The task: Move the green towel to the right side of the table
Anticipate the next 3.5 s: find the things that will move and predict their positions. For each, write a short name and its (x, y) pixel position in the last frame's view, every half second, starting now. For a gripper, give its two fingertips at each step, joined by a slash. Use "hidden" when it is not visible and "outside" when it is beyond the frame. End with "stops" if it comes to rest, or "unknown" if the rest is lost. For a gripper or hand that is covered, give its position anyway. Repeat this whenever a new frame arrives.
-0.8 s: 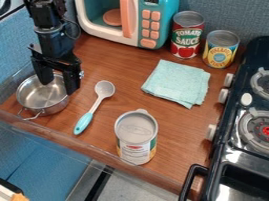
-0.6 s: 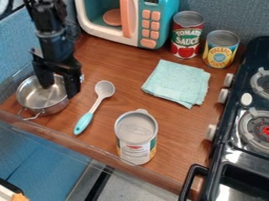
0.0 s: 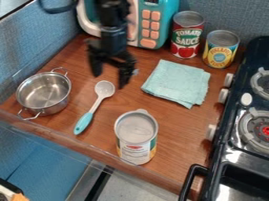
green towel: (177, 83) (177, 83) (177, 82) (177, 82) (153, 74) (124, 65) (104, 60) (96, 66)
black robot gripper: (97, 76)/(121, 88) (145, 80)/(170, 89) (155, 79)/(180, 88) (165, 78)/(189, 87) (144, 70)/(167, 79) (116, 62)/(137, 69) (97, 57)/(117, 64) (84, 50)/(106, 56)

